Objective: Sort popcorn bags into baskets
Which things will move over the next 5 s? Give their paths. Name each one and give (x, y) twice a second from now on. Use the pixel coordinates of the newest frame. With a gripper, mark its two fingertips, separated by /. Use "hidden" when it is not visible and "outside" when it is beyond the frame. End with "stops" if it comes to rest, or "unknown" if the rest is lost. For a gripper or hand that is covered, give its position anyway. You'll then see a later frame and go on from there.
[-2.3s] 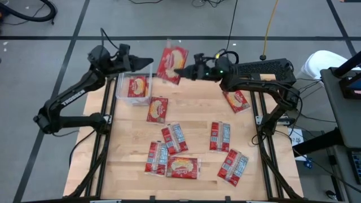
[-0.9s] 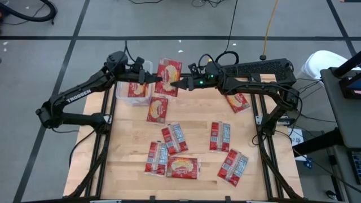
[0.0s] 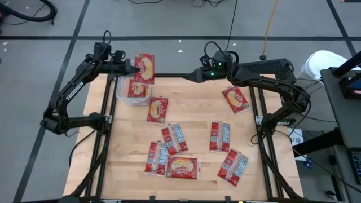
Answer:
red popcorn bag: (144, 68) (137, 76) (137, 82) (134, 85) (137, 87) stops
red popcorn bag: (236, 99) (236, 99) (236, 99) (236, 99) (236, 99) (236, 99) (236, 99) (230, 104) (222, 110) stops
robot's left gripper: (139, 70)/(140, 70) (132, 78)/(133, 78) (133, 82)/(134, 82) (129, 81)/(134, 81) (130, 73)/(133, 74) (146, 82)/(148, 83) (155, 76)/(157, 78) (157, 81)/(160, 82) (158, 79)/(160, 80) (162, 83)/(165, 85) (168, 89)/(170, 91)
robot's right gripper: (183, 76)/(184, 76) (184, 72)/(186, 72) (184, 73)/(186, 72) (183, 74)/(185, 74) (183, 78)/(186, 78) (216, 92)/(222, 92) (226, 88)/(233, 86) (223, 99)/(228, 97) (213, 107)/(217, 103) (216, 99)/(220, 96) (212, 101)/(217, 97)

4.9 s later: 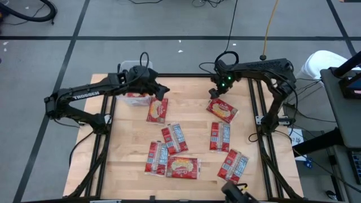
red popcorn bag: (222, 110) (220, 110) (217, 110) (214, 110) (211, 108) (208, 106) (204, 96) (194, 58) (191, 43) (191, 44) (191, 52)
robot's left gripper: (167, 88)/(170, 90) (168, 89)/(170, 91) (169, 85)/(171, 86) (185, 91)/(190, 93) (196, 96)/(200, 101) (199, 105)/(200, 108) (199, 96)/(199, 97) (186, 58)/(186, 59) (180, 46)/(180, 46) (182, 50)/(182, 50) (177, 56)/(180, 58)
robot's right gripper: (211, 99)/(216, 96) (214, 103)/(217, 100) (212, 105)/(212, 105) (208, 100)/(208, 100) (205, 102)/(205, 102) (200, 101)/(200, 101) (202, 85)/(203, 84) (205, 63)/(206, 60) (195, 55)/(194, 53) (197, 48)/(196, 47) (199, 48)/(199, 48)

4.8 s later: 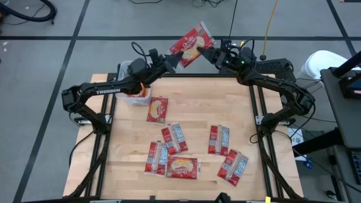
red popcorn bag: (192, 46) (189, 61) (187, 75) (187, 79) (176, 73) (156, 72) (138, 74) (135, 81) (133, 84) stops
robot's left gripper: (182, 51)/(183, 52) (167, 66)/(171, 67) (177, 76)/(179, 76) (179, 78)/(180, 78) (171, 71)/(171, 71) (145, 68)/(145, 68) (130, 72)/(131, 72) (131, 80)/(132, 80) (128, 79)/(130, 79) (125, 80)/(130, 80) (128, 83)/(130, 84)
robot's right gripper: (198, 47)/(198, 47) (195, 63)/(195, 63) (192, 76)/(192, 76) (192, 77)/(192, 77) (193, 73)/(193, 73) stops

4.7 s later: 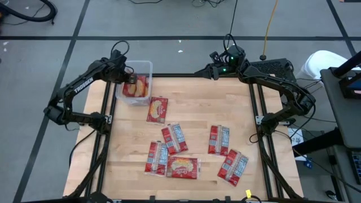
red popcorn bag: (219, 140) (219, 140) (219, 140) (219, 140) (219, 140) (219, 140) (219, 140) (218, 140) (204, 135) (195, 130) (195, 131)
robot's left gripper: (125, 81)/(130, 81) (128, 83)/(132, 84) (145, 82)/(148, 83) (166, 91)/(167, 92) (168, 111)/(169, 113) (165, 123)/(166, 126) (161, 129)/(162, 132) (161, 129)/(162, 132) (165, 123)/(166, 126) (178, 121)/(180, 125) (184, 127)/(186, 132)
robot's right gripper: (195, 74)/(194, 73) (195, 74)/(194, 73) (195, 78)/(195, 78) (208, 104)/(211, 103) (220, 131)/(225, 130) (221, 140)/(228, 139) (219, 144)/(229, 143) (219, 142)/(226, 141) (211, 134)/(211, 134) (202, 127)/(202, 127) (202, 128)/(203, 128)

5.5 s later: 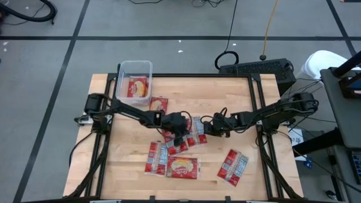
red popcorn bag: (196, 131) (196, 131) (195, 131) (193, 130) (193, 117) (195, 107) (196, 92) (196, 91) (194, 91) (194, 88) (186, 77)
robot's left gripper: (189, 133)/(189, 134) (187, 133)/(187, 133) (186, 132)/(186, 132) (186, 132)/(186, 132) (180, 115)/(180, 116) (172, 91)/(172, 91) (171, 92)/(173, 87) (170, 97)/(174, 89) (183, 95)/(185, 90) (185, 93)/(185, 93) (178, 76)/(178, 76)
robot's right gripper: (204, 133)/(207, 134) (203, 132)/(208, 133) (200, 131)/(204, 131) (192, 130)/(194, 130) (192, 123)/(193, 123) (198, 110)/(198, 110) (200, 93)/(200, 92) (199, 91)/(199, 90) (197, 90)/(197, 90) (197, 90)/(197, 89) (197, 90)/(199, 84)

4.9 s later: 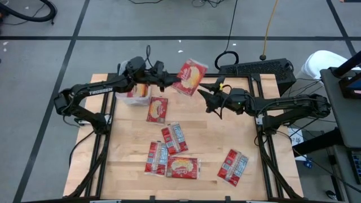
red popcorn bag: (190, 77) (173, 75) (156, 74) (139, 72) (132, 78) (134, 82) (134, 84) stops
robot's left gripper: (181, 80)/(181, 80) (168, 65)/(168, 65) (151, 70)/(151, 70) (133, 76)/(134, 76) (125, 80)/(126, 80) (131, 84)/(131, 84) (129, 87)/(131, 87) (126, 81)/(130, 80) (128, 76)/(133, 75) (138, 84)/(141, 84) (141, 92)/(144, 93)
robot's right gripper: (197, 90)/(199, 85) (197, 89)/(200, 83) (199, 85)/(203, 81) (200, 85)/(204, 84) (201, 85)/(204, 83) (202, 82)/(206, 80) (202, 82)/(206, 80) (201, 84)/(204, 82) (202, 96)/(204, 95) (206, 116)/(209, 116) (225, 143)/(231, 143)

